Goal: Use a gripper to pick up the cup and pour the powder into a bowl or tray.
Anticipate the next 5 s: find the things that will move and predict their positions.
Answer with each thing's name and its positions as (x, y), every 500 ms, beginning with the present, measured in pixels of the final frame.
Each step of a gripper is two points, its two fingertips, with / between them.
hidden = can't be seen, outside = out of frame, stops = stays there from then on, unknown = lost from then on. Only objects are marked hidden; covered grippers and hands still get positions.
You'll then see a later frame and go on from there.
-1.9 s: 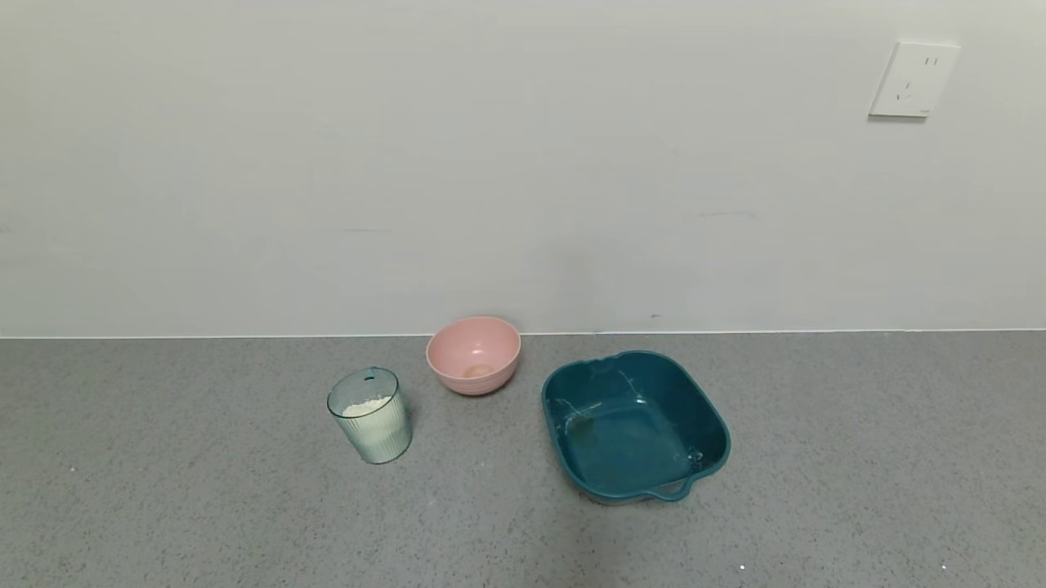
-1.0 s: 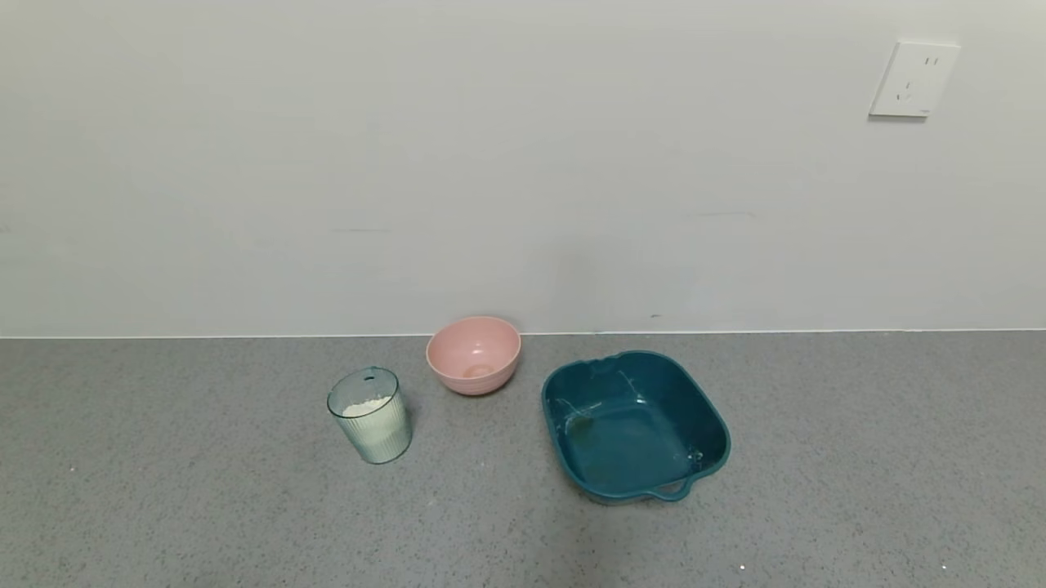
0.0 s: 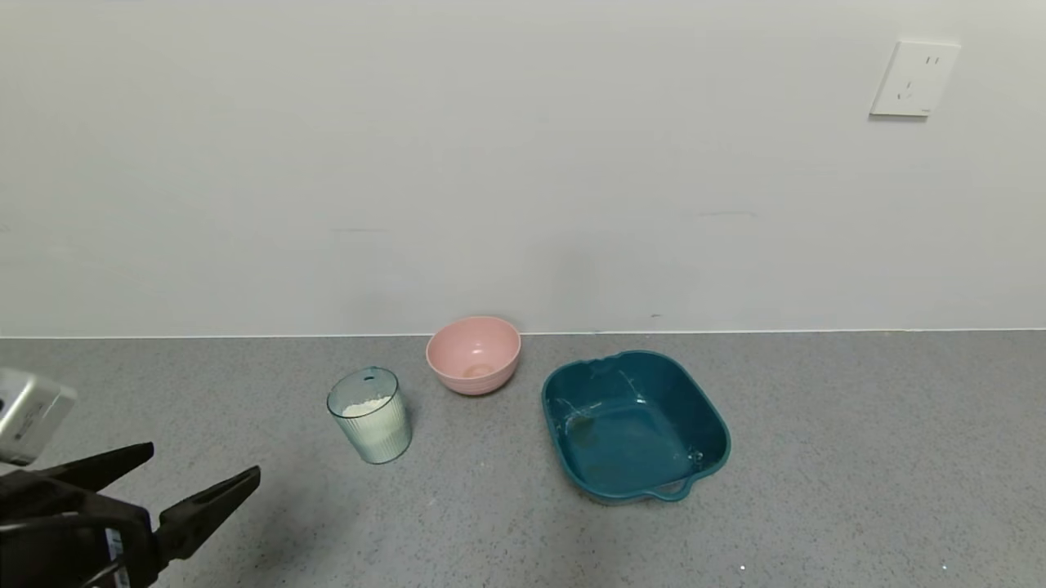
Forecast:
clear ribbed cup: (371, 416) (371, 416) (371, 416) (371, 416) (371, 416) (371, 416) (371, 416) (371, 416) (370, 415) (373, 403) (381, 381)
white powder: (374, 428) (374, 428) (374, 428) (374, 428) (374, 428) (374, 428) (374, 428) (374, 428) (373, 426) (376, 414) (385, 392)
robot's left gripper: (147, 447)/(252, 466) (230, 424)/(317, 439) (285, 430)/(362, 445) (315, 421)/(385, 434) (331, 424)/(398, 437) (337, 416)/(403, 428) (342, 419)/(406, 431) (344, 420)/(407, 431) (350, 420)/(402, 429) (351, 417)/(398, 425) (362, 400)/(410, 411)

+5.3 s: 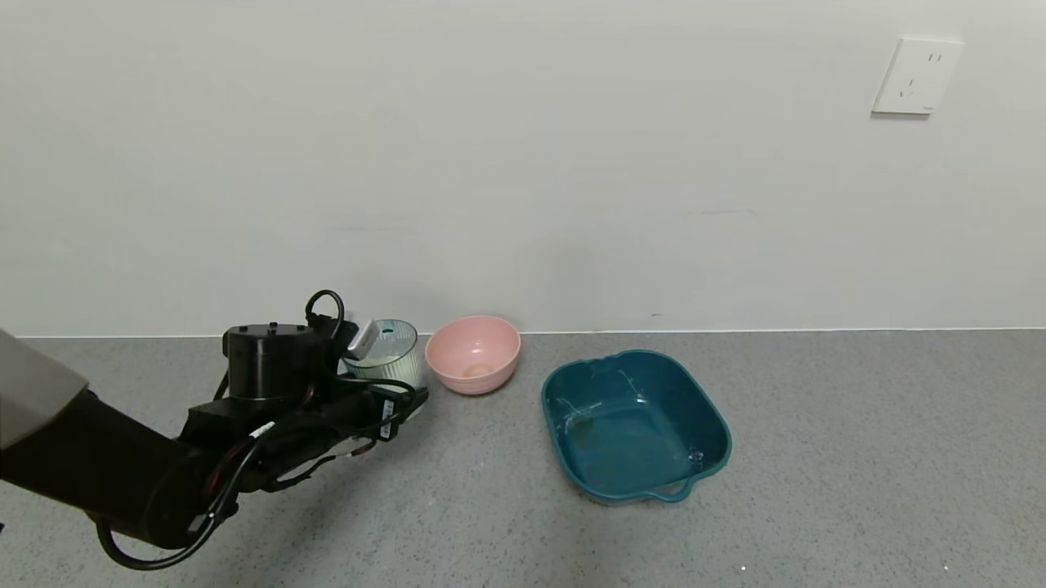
clear ribbed cup: (386, 369) (398, 324) (436, 304) (485, 312) (534, 332) (557, 343) (562, 349) stops
white powder: (389, 381) (400, 337) (434, 318) hidden hidden hidden hidden (606, 459) stops
robot's left gripper: (368, 377)/(417, 389) (375, 326)/(426, 343) (401, 296)/(450, 327) (456, 305)/(497, 345) (506, 314)/(533, 360) (533, 305)/(541, 356) (543, 304)/(531, 354) (549, 304)/(524, 350) (559, 311)/(528, 354) stops

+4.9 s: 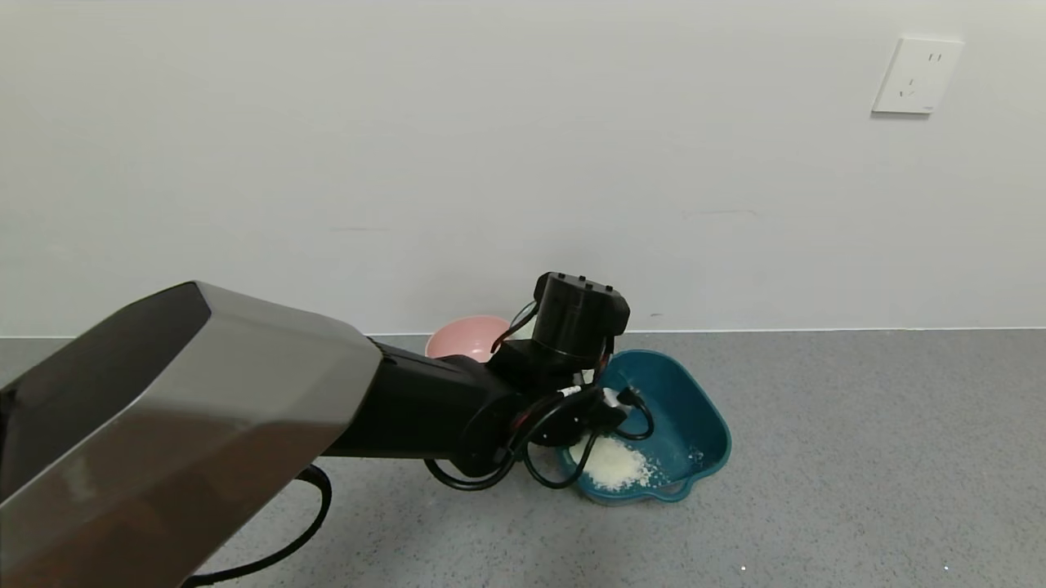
clear ribbed cup: (564, 353) (559, 348) (540, 352) (518, 350) (471, 345) (416, 332) (389, 337) (367, 361) (367, 387) (372, 411) (376, 423)
robot's left gripper: (562, 310)/(526, 349) (558, 304)/(523, 345) (519, 311)/(503, 362) (487, 321)/(494, 375) (427, 333)/(462, 378) (371, 327)/(426, 353) (355, 352)/(417, 359) (334, 374)/(396, 377) (333, 405)/(393, 406) (343, 427)/(399, 429) (349, 440)/(404, 442)

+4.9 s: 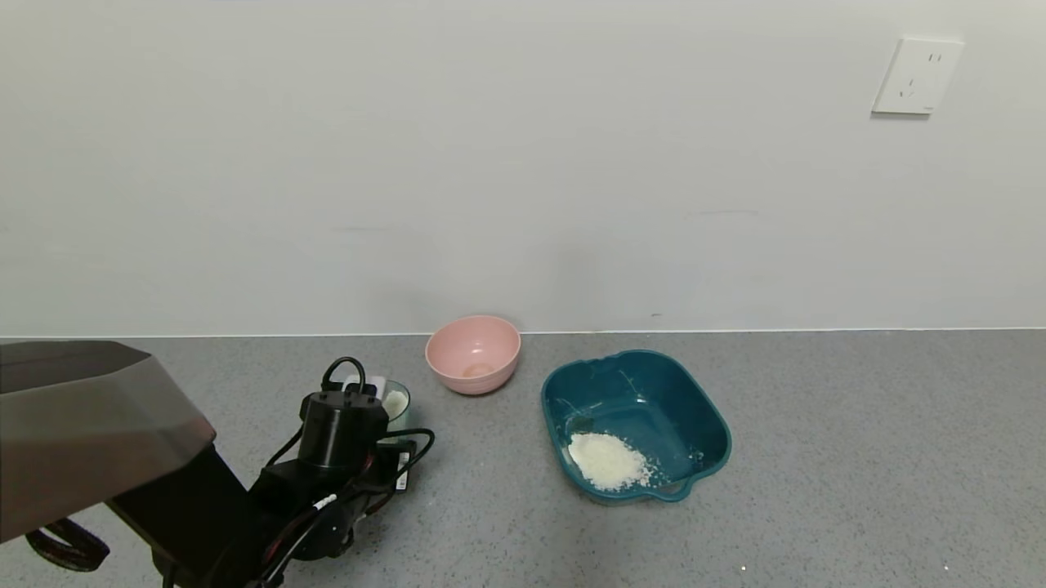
robot's left gripper: (348, 440)/(402, 442) (351, 440)/(404, 441) (350, 434)/(404, 435) (350, 434)/(404, 435) (350, 436)/(404, 438) (348, 437)/(408, 439) (344, 436)/(412, 438) (328, 433)/(404, 434) (289, 427)/(376, 427) (251, 417)/(349, 419) (185, 425)/(301, 424)

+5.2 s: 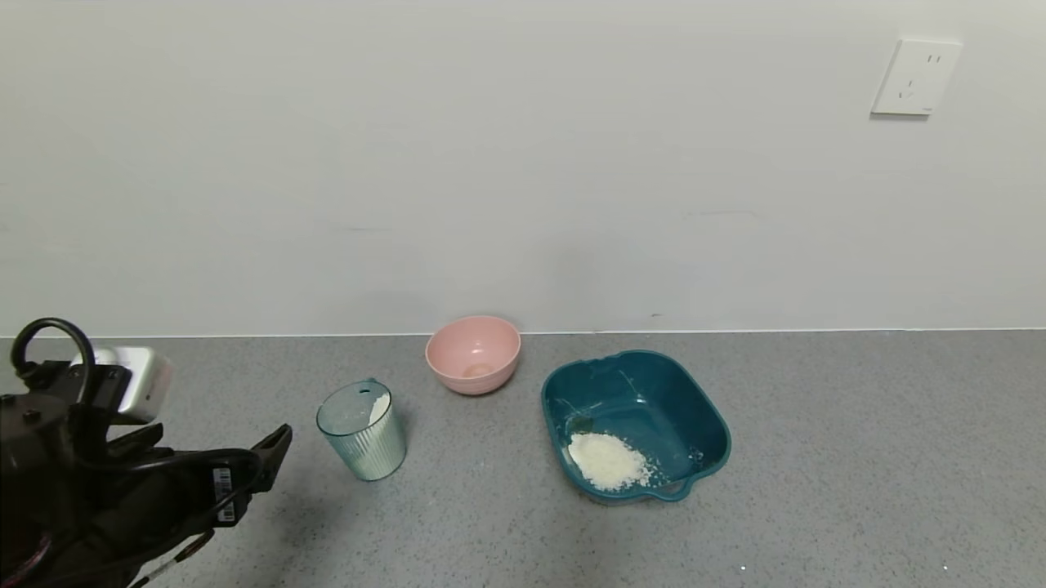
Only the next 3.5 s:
robot's left gripper: (153, 430)/(276, 427) (67, 473)/(202, 464) outside/(118, 552) outside outside outside outside outside

